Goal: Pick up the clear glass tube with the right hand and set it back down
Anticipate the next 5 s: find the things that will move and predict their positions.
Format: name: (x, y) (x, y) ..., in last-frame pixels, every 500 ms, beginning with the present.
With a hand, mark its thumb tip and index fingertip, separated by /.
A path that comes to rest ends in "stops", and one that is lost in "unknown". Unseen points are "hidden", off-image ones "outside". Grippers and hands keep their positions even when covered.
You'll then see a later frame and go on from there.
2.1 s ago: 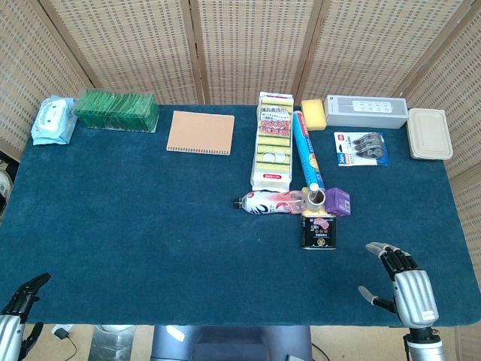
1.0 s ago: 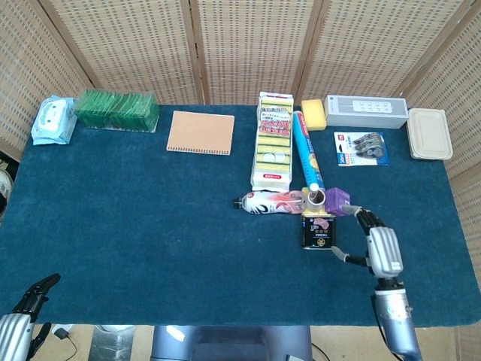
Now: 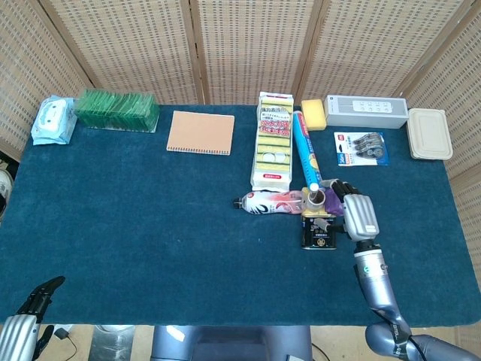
right robot hand: (315, 221)/(320, 183) (305, 216)/(309, 182) (306, 211)/(310, 180) (313, 208)/(317, 180) (311, 208)/(315, 183) (306, 208)/(308, 183) (305, 206)/(309, 185) (304, 203)/(310, 189) (303, 201)/(308, 191) (298, 199)/(303, 190) (294, 195)/(301, 188)

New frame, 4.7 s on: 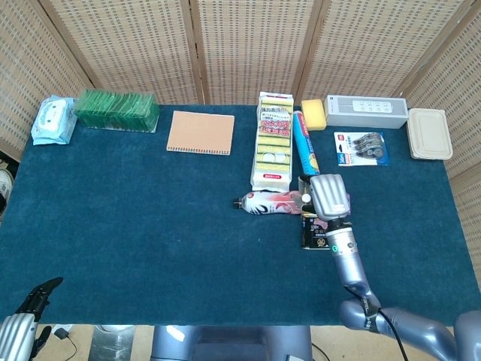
clear glass tube with white cap: (310, 201) (308, 197) (308, 195) (310, 191) (312, 188) (315, 185) (319, 182) (324, 183) (331, 188) (341, 215) (344, 230)
right robot hand: (295, 199)/(301, 190) (292, 192)/(300, 186) (291, 187)/(300, 182) (292, 181)/(301, 177) (293, 174)/(303, 172) (297, 170)/(308, 168) (303, 165)/(316, 164) (309, 165)/(322, 165) (315, 169)/(328, 170) (325, 192)/(340, 196) (326, 208)/(341, 212)

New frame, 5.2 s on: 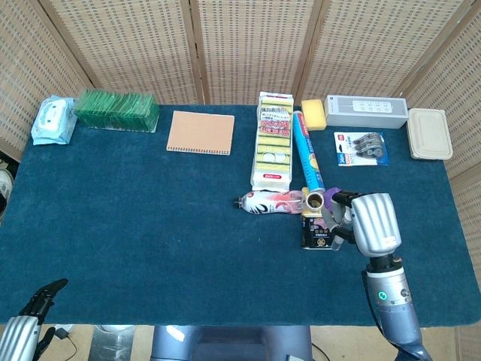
clear glass tube with white cap: (342, 231) (346, 235) (340, 241) (319, 254) (312, 248) (314, 246) (312, 237) (298, 245) (303, 247) (307, 225) (307, 197)
left robot hand: (53, 328)/(68, 281) (55, 329)/(69, 281) (57, 329)/(71, 282) (53, 327)/(65, 280) (56, 328)/(70, 281) (55, 326)/(68, 279) (59, 329)/(74, 283) (56, 329)/(71, 281) (59, 328)/(72, 281) (62, 329)/(77, 282) (62, 329)/(77, 282)
right robot hand: (323, 209)/(338, 214) (328, 211)/(343, 217) (320, 220)/(335, 225) (296, 235)/(309, 238) (290, 234)/(300, 237) (292, 231)/(302, 234) (288, 219)/(298, 223) (276, 238)/(285, 239) (283, 240)/(291, 241) (284, 210)/(295, 212) (284, 178)/(298, 181)

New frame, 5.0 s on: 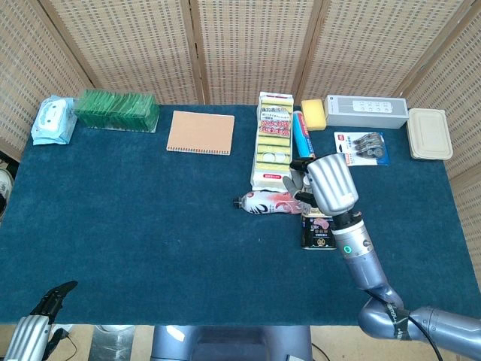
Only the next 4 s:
clear glass tube with white cap: (307, 197) (304, 193) (311, 183) (315, 186) (313, 189) (310, 193) (311, 198) stops
right robot hand: (284, 178)/(298, 181) (282, 175)/(295, 178) (290, 166)/(304, 168) (295, 171)/(308, 173) (291, 178)/(304, 178) (288, 182)/(298, 180) (289, 185)/(289, 174) (302, 190)/(295, 170) (339, 226)/(334, 196)

